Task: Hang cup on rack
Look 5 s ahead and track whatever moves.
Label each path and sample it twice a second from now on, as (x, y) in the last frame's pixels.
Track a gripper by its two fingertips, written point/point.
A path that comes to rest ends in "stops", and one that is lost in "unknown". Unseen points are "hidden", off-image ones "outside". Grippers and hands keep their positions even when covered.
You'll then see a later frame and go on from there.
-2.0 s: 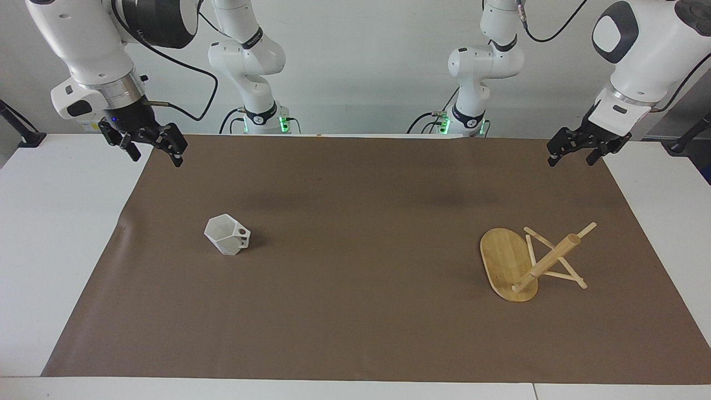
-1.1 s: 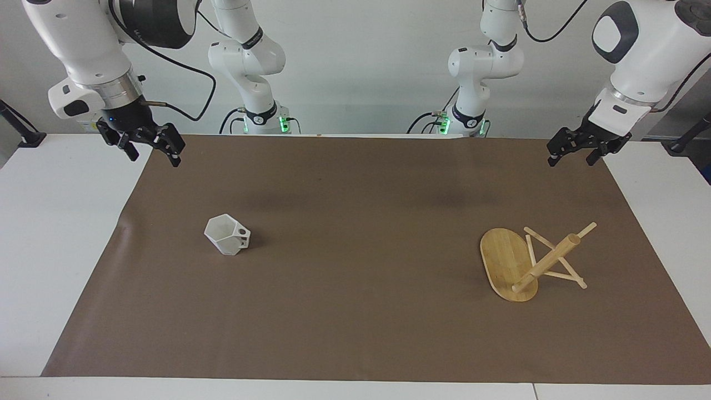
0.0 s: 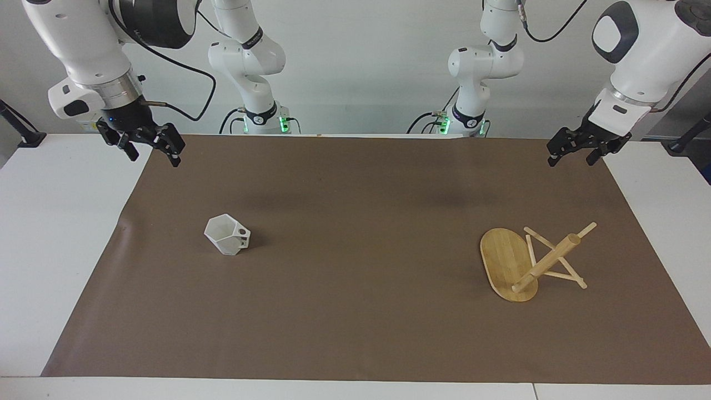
robot's right gripper: (136, 158)/(175, 164) (134, 158)/(173, 164) (133, 158)/(171, 164) (134, 174)/(173, 179) (157, 196)/(193, 199) (170, 219)/(204, 221) (183, 227)/(216, 228) (188, 225)/(221, 226) (189, 225)/(221, 226) (189, 230)/(217, 231) (192, 231)/(215, 231)

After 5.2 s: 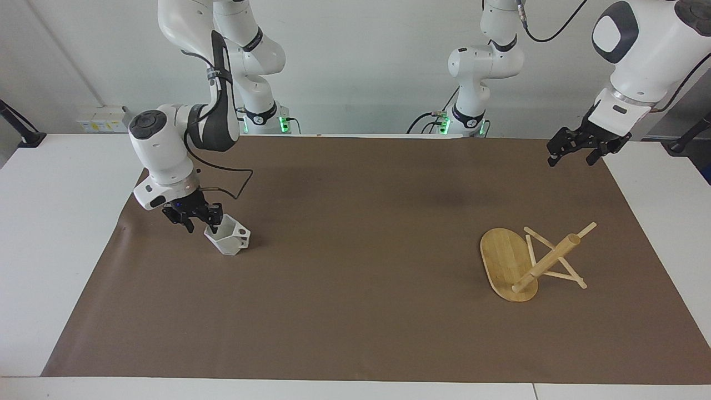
white hexagonal cup: (227, 234) (227, 234) (227, 234) (225, 236) (218, 237) (208, 229) (198, 208) (210, 196) (250, 191) (303, 181) (344, 171)
robot's right gripper: (193, 231)/(215, 231) (200, 232)/(215, 232) (208, 233)/(210, 233) (208, 233)/(209, 233) (198, 234)/(199, 234) (188, 224)/(190, 224) (174, 202)/(176, 202) (185, 190)/(186, 190) (223, 190)/(225, 190) (279, 182)/(281, 181) (319, 173)/(320, 173)

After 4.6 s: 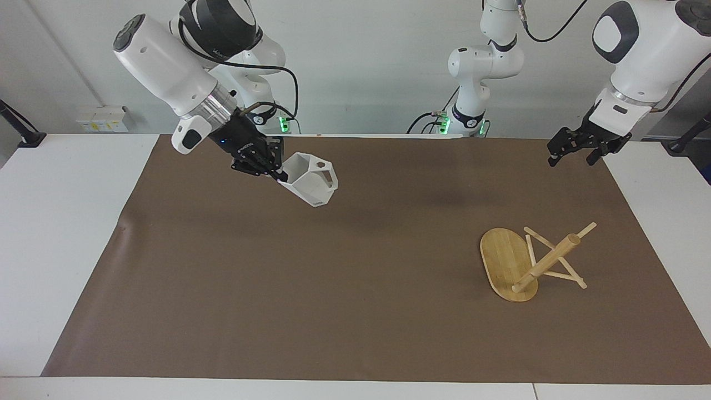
white hexagonal cup: (309, 179) (350, 170) (388, 170) (411, 178) (422, 178) (426, 172) (429, 167) stops
robot's left gripper: (554, 162)/(590, 161) (542, 158)/(577, 157) (492, 151)/(516, 141) (460, 152)/(469, 130) (468, 171)/(460, 144) (481, 193)/(464, 162) (465, 196)/(451, 165) (449, 191)/(439, 159) (440, 189)/(430, 158) (437, 190)/(430, 166) (438, 190)/(431, 166)
robot's right gripper: (285, 181)/(286, 180) (325, 172)/(326, 171) (363, 172)/(364, 171) (385, 180)/(386, 179) (395, 180)/(396, 180) (401, 176)/(402, 175) (403, 171)/(404, 170) stops

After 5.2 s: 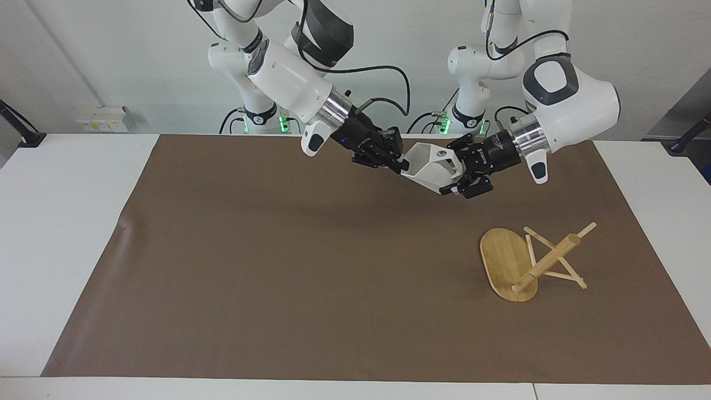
white hexagonal cup: (432, 168) (446, 178) (459, 200) (474, 217) (487, 227) (497, 232) (505, 236) (509, 238) (514, 242) (518, 246) (530, 258)
robot's left gripper: (441, 192)/(434, 168) (458, 200)/(449, 175) (475, 212)/(460, 188) (490, 225)/(470, 204) (502, 233)/(480, 214) (511, 236)/(486, 218) (517, 238)/(491, 223) (520, 239)/(494, 225) (525, 242)/(498, 229) (529, 243)/(500, 231) (545, 243)/(510, 229)
robot's right gripper: (402, 170)/(407, 168) (390, 173)/(413, 162) (365, 186)/(396, 174) (288, 205)/(321, 196) (212, 199)/(249, 195) (167, 184)/(206, 184) (144, 163)/(183, 164) (133, 155)/(171, 158) (135, 155)/(172, 157) (130, 153)/(167, 157) (136, 154)/(174, 157)

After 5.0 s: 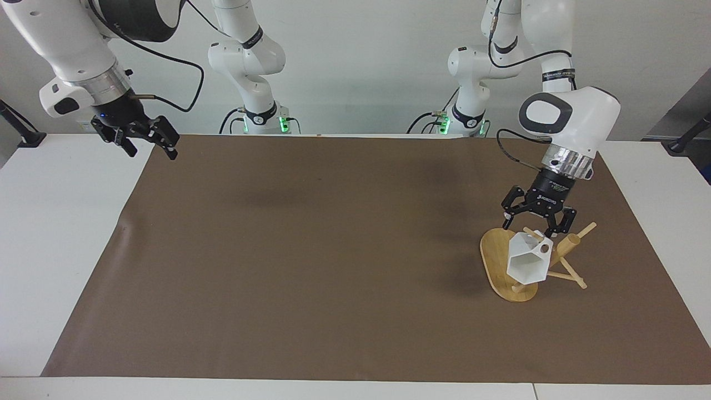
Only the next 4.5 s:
robot's left gripper: (543, 243)/(508, 229) (560, 234)/(523, 218) (572, 215)/(536, 194) (562, 207)/(547, 183) (540, 192)/(556, 174) (535, 166)/(570, 164) (553, 134)/(594, 133) (555, 141)/(597, 140) (547, 147)/(587, 148) (545, 140)/(584, 140)

